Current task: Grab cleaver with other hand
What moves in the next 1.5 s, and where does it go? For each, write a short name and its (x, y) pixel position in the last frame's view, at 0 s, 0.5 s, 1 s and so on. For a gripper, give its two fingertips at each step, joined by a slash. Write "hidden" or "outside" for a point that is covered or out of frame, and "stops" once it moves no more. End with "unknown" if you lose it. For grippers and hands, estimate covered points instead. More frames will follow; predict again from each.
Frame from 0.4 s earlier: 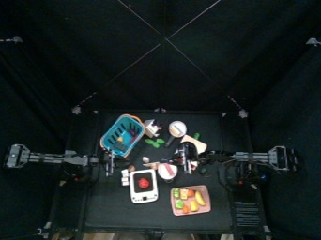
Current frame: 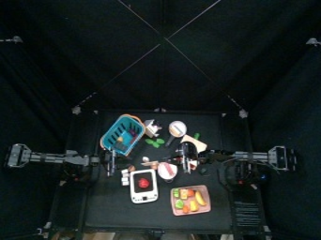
robot's left gripper: (130, 159)/(129, 168) (136, 158)/(135, 170) (139, 159)/(138, 170) (139, 159)/(138, 168)
robot's right gripper: (169, 164)/(169, 158) (164, 162)/(164, 156) (162, 161)/(161, 155) (162, 162)/(161, 156)

